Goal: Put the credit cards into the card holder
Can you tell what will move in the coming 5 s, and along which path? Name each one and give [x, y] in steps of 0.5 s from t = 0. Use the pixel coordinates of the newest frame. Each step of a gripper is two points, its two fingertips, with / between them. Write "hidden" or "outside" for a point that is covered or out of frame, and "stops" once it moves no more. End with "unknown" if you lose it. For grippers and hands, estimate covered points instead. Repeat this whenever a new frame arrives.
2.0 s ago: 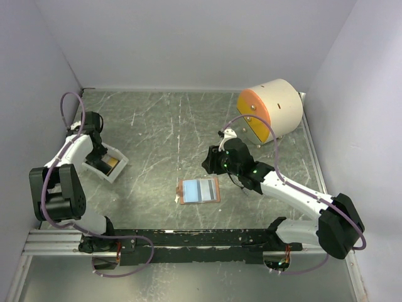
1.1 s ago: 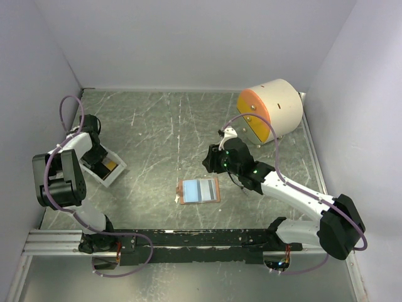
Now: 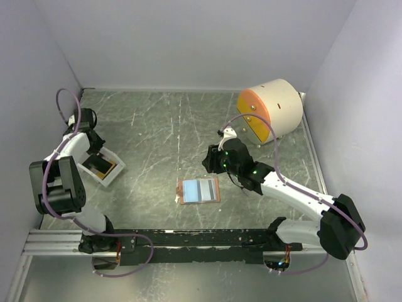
white card tray: [101, 165] [101, 165] [99, 165] [98, 163] [97, 161] [99, 162] [101, 163] [100, 163] [99, 165] [106, 164] [110, 166]
black credit card: [100, 164] [101, 164] [100, 164] [99, 162] [99, 160] [101, 161] [104, 162] [103, 163] [103, 165] [107, 162] [109, 161]
robot's left gripper: [97, 150]/[97, 150] [89, 158]/[99, 153] [89, 157]/[102, 154] [91, 160]/[102, 157] [94, 158]/[104, 155] [96, 158]/[105, 154] [99, 160]/[108, 155] [92, 163]/[102, 157] [94, 162]/[104, 158] [104, 161]/[111, 158] [110, 159]/[115, 155]
robot's right gripper: [203, 162]/[211, 161] [202, 163]/[211, 161] [195, 167]/[204, 164] stops

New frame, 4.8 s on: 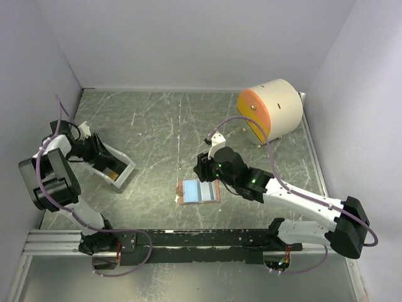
black credit card: [109, 161] [110, 160] [107, 157] [104, 150] [154, 155] [178, 177] [180, 182] [184, 184] [197, 182] [203, 182] [202, 188]
robot's left gripper: [109, 160]/[114, 156] [113, 158]/[117, 155] [115, 159]/[116, 158] [101, 145]/[101, 145] [152, 147]/[152, 147] [175, 169]/[175, 169] [178, 173]/[178, 173] [174, 166]/[177, 170] [182, 178]/[182, 178] [187, 189]/[187, 189] [181, 190]/[182, 190]
robot's right gripper: [194, 169]/[203, 165] [194, 169]/[202, 165] [193, 170]/[201, 166] [195, 171]/[204, 167] [190, 170]/[198, 167] [184, 173]/[189, 171] [182, 175]/[184, 174] [189, 181]/[190, 181] [208, 173]/[209, 173] [206, 177]/[207, 177] [207, 183]/[207, 183]

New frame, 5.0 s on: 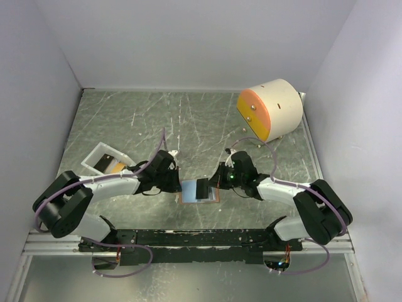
black credit card: [202, 188] [203, 191] [202, 191] [200, 192] [198, 192] [195, 192] [194, 193] stops
robot's right gripper: [207, 184]/[208, 184] [208, 187]/[209, 187] [208, 187]/[208, 188] [207, 188]/[208, 188] [202, 188]/[203, 188] [200, 187]/[205, 188] [196, 192]/[203, 193] [192, 194]/[199, 194] [192, 194]/[197, 194] [193, 190]/[203, 190] [205, 181]/[221, 183]

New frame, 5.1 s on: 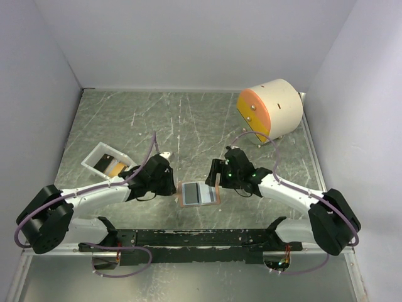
brown leather card holder: [199, 194] [198, 194] [195, 193] [192, 194] [190, 195] [189, 195] stops
robot's right gripper: [206, 182]/[223, 184] [203, 185]/[219, 187] [199, 185]/[211, 188] [195, 184]/[204, 187] [189, 182]/[197, 185] [186, 187]/[192, 188] [188, 190]/[193, 191] [185, 192]/[190, 192] stops

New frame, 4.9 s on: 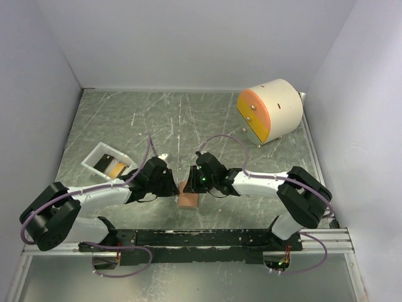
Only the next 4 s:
robot's left gripper: [177, 192]/[179, 192] [178, 192]/[179, 192] [177, 193]/[179, 193] [180, 191]/[180, 191] [183, 192]/[183, 192] [183, 192]/[183, 192] [182, 192]/[183, 192] [173, 165]/[182, 165] [156, 152]/[173, 157]
robot's right gripper: [184, 191]/[187, 191] [185, 192]/[188, 192] [185, 193]/[187, 193] [185, 192]/[186, 192] [185, 192]/[186, 192] [186, 192]/[187, 192] [185, 192]/[186, 192] [186, 178]/[198, 178] [207, 159]/[229, 160]

